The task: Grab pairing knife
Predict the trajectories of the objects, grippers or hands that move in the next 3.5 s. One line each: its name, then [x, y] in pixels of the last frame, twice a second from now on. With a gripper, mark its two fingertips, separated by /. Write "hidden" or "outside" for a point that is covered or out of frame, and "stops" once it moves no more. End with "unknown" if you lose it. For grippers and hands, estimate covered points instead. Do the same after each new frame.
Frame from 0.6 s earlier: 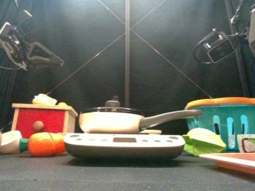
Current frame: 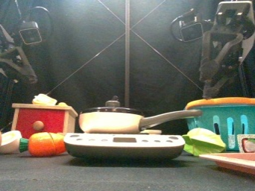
small paring knife: hidden hidden hidden hidden hidden hidden [4, 151] [14, 136]
white toy vegetable half: [10, 142] [10, 142] [10, 142] [10, 142] [10, 142] [12, 143] [17, 143] [21, 142]
right gripper: [205, 81]/[206, 98] [205, 89]/[206, 104] [205, 97]/[206, 110] [205, 105]/[206, 115] [206, 114]/[208, 120] [207, 120]/[209, 123] [208, 122]/[209, 123] [207, 123]/[209, 124]

